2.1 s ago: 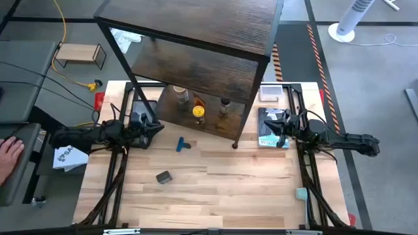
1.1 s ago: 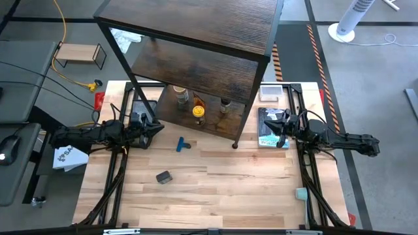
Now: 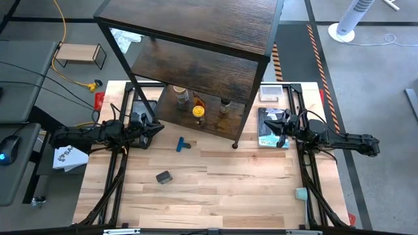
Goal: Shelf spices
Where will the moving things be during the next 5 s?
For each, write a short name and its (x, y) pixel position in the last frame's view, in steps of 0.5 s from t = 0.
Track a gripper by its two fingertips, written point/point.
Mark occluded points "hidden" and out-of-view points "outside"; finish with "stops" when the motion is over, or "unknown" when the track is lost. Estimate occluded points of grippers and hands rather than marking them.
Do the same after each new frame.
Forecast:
dark wooden shelf unit: (195, 69) (195, 69) (195, 69) (195, 69) (195, 69) (195, 69) (195, 69) (198, 64) stops
spice jar with black lid: (225, 104) (225, 104) (225, 104) (225, 104) (225, 104) (225, 104) (225, 104) (228, 99) stops
robot's left gripper: (164, 127)/(164, 127) (164, 127)/(164, 127) (158, 116)/(157, 116) (163, 128)/(163, 128) (173, 115)/(173, 115) (166, 116)/(166, 116) (161, 128)/(161, 128) (165, 132)/(165, 132) (168, 131)/(168, 131) (147, 115)/(147, 115) (130, 92)/(130, 92)
robot's right gripper: (263, 122)/(263, 122) (263, 122)/(263, 122) (263, 122)/(263, 122) (263, 122)/(263, 122) (274, 109)/(274, 109) (259, 109)/(259, 109) (249, 86)/(249, 86) (258, 74)/(258, 74) (266, 67)/(266, 67) (270, 75)/(270, 75) (269, 75)/(269, 75)

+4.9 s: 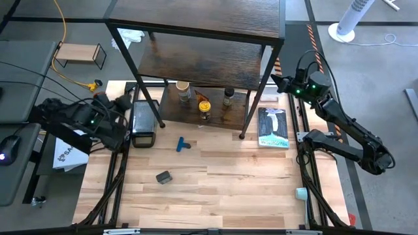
dark wooden shelf unit: (200, 62) (200, 62) (200, 62) (201, 63) (210, 67) (210, 69) (208, 71) (206, 76) (206, 80) stops
spice jar with yellow lid: (205, 110) (205, 110) (205, 110) (206, 110) (213, 116) (213, 117) (212, 119) (210, 124) (211, 126) stops
spice jar with tan lid: (184, 91) (184, 91) (184, 91) (184, 91) (187, 99) (187, 101) (187, 102) (186, 105) (186, 108) stops
spice jar with black lid: (229, 97) (229, 97) (229, 97) (229, 97) (233, 99) (233, 99) (233, 102) (232, 108) stops
orange spice packet: (202, 99) (202, 99) (202, 99) (203, 99) (208, 105) (208, 106) (207, 108) (206, 112) (206, 115) stops
robot's left gripper: (131, 95)/(131, 95) (137, 87)/(137, 87) (136, 78)/(136, 78) (149, 79)/(149, 79) (158, 97)/(158, 97) (158, 97)/(158, 97) (157, 97)/(157, 97) (157, 105)/(157, 105) (157, 112)/(157, 112) (143, 118)/(143, 118) (145, 132)/(145, 132)
robot's right gripper: (270, 75)/(270, 75) (268, 75)/(268, 75) (269, 77)/(269, 77) (267, 86)/(267, 86) (275, 101)/(275, 101) (271, 97)/(271, 97) (256, 106)/(256, 106) (255, 113)/(255, 113) (254, 113)/(254, 113) (261, 111)/(261, 111) (272, 106)/(272, 106)

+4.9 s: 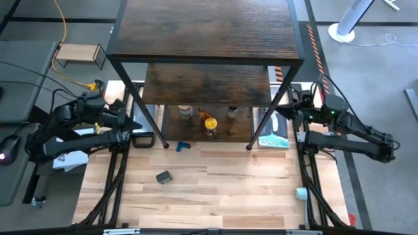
dark wooden shelf unit: (206, 81) (206, 81) (206, 81) (200, 76) (195, 71) stops
spice jar with yellow lid: (211, 127) (211, 127) (211, 127) (206, 123) (200, 117) (200, 117) (200, 117) (200, 117) (201, 117) (206, 116) (208, 117)
spice jar with tan lid: (186, 110) (186, 110) (186, 110) (184, 103) (182, 96) stops
orange spice packet: (206, 116) (206, 116) (206, 116) (203, 112) (200, 106) stops
robot's left gripper: (143, 127)/(143, 127) (151, 144)/(151, 144) (158, 134)/(158, 134) (153, 115)/(153, 115) (149, 106)/(149, 106) (177, 137)/(177, 137) (186, 122)/(191, 126) (188, 111)/(195, 120) (197, 111)/(202, 120) (202, 109)/(207, 118) (204, 110)/(209, 120)

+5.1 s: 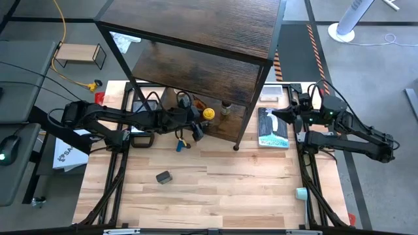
spice jar with yellow lid: (208, 117) (209, 118) (210, 118) (211, 120) (214, 122) (215, 123) (215, 123) (214, 123) (208, 122) (176, 151) (165, 153)
robot's left gripper: (204, 110)/(209, 120) (205, 110)/(210, 120) (205, 110)/(210, 120) (206, 112)/(210, 123) (209, 116)/(212, 126) (212, 116)/(215, 127) (213, 115)/(216, 126) (217, 116)/(221, 126) (211, 116)/(214, 124) (180, 145)/(182, 153) (166, 147)/(171, 153)
robot's right gripper: (270, 112)/(270, 112) (250, 116)/(250, 116) (234, 114)/(234, 114) (223, 112)/(223, 112) (220, 116)/(220, 116) (220, 119)/(220, 119) (220, 119)/(220, 119) (220, 120)/(220, 120) (221, 117)/(221, 117) (229, 114)/(229, 114) (242, 118)/(242, 118)

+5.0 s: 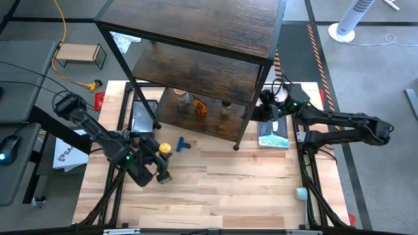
spice jar with yellow lid: (165, 153) (166, 163) (169, 170) (176, 175) (184, 177) (184, 176) (184, 177) (185, 168) (185, 159) (189, 168) (191, 171)
small black block: (164, 177) (164, 181) (165, 183) (165, 185) (165, 185) stops
robot's left gripper: (166, 147)/(171, 153) (166, 156)/(172, 161) (167, 164)/(176, 171) (167, 175)/(176, 180) (165, 175)/(173, 184) (173, 166)/(175, 179) (178, 170)/(180, 183) (176, 171)/(178, 183) (179, 158)/(183, 164) (183, 171)/(185, 178) (189, 171)/(190, 178)
robot's right gripper: (242, 118)/(242, 118) (249, 123)/(249, 123) (249, 124)/(249, 124) (248, 124)/(248, 124) (248, 127)/(248, 127) (249, 130)/(249, 130) (250, 135)/(250, 135) (253, 140)/(253, 140) (256, 137)/(256, 137) (237, 179)/(237, 179) (204, 183)/(205, 177)

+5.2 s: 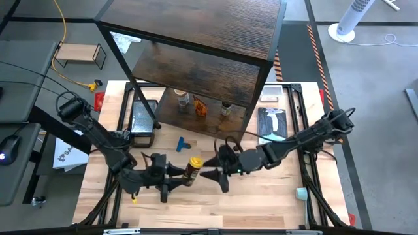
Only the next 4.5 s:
spice jar with yellow lid: (192, 171) (193, 162) (198, 161) (202, 169) (208, 178) (203, 181) (199, 184) stops
robot's left gripper: (188, 173)/(188, 179) (190, 162)/(192, 168) (196, 162)/(197, 168) (187, 172)/(188, 181) (178, 165)/(182, 173) (178, 173)/(181, 182) (179, 172)/(181, 181) (179, 171)/(181, 180) (180, 171)/(181, 180) (179, 175)/(180, 184)
robot's right gripper: (199, 174)/(200, 165) (194, 161)/(194, 151) (193, 160)/(193, 151) (203, 175)/(203, 166) (200, 181)/(202, 171) (190, 186)/(193, 175) (193, 189)/(194, 177) (191, 190)/(192, 178) (188, 190)/(189, 178) (190, 176)/(192, 163)

